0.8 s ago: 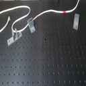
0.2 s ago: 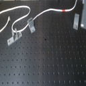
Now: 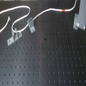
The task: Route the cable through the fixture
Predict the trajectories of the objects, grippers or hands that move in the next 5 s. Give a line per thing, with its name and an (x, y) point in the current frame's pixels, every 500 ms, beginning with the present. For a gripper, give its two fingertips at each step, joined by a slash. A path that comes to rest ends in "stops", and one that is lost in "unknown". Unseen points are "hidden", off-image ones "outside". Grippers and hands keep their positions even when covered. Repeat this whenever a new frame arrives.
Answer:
white cable with red band: (34, 19) (34, 19) (34, 18) (34, 18) (34, 17) (34, 17) stops
robot gripper: outside outside (83, 6)/(83, 5) (80, 10)/(79, 8) (76, 13)/(76, 11) (74, 14)/(74, 12) (73, 14)/(72, 13) (71, 15)/(71, 14) (70, 16)/(70, 14) (70, 16)/(70, 15) (70, 17)/(70, 15)

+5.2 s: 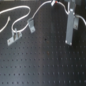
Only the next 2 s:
robot gripper: (70, 17)/(70, 16) (70, 18)/(70, 17) (70, 19)/(70, 17) (69, 19)/(69, 18) (69, 19)/(69, 18)

